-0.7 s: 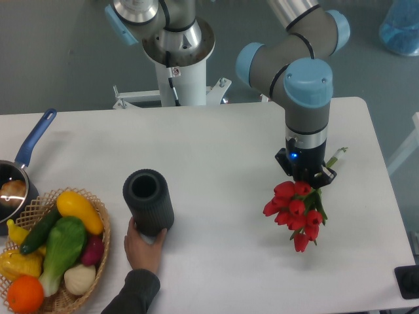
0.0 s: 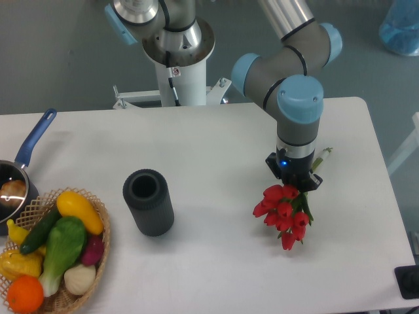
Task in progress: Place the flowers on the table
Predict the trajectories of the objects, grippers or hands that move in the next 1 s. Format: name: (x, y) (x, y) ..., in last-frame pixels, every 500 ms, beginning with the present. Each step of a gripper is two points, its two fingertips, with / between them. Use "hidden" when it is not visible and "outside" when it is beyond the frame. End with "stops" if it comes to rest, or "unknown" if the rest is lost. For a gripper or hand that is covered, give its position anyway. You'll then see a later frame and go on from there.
red tulip bouquet: (288, 207) (276, 205) (276, 205)
black robot gripper: (286, 185)/(297, 191) (272, 183)/(300, 200) (274, 181)/(308, 201)

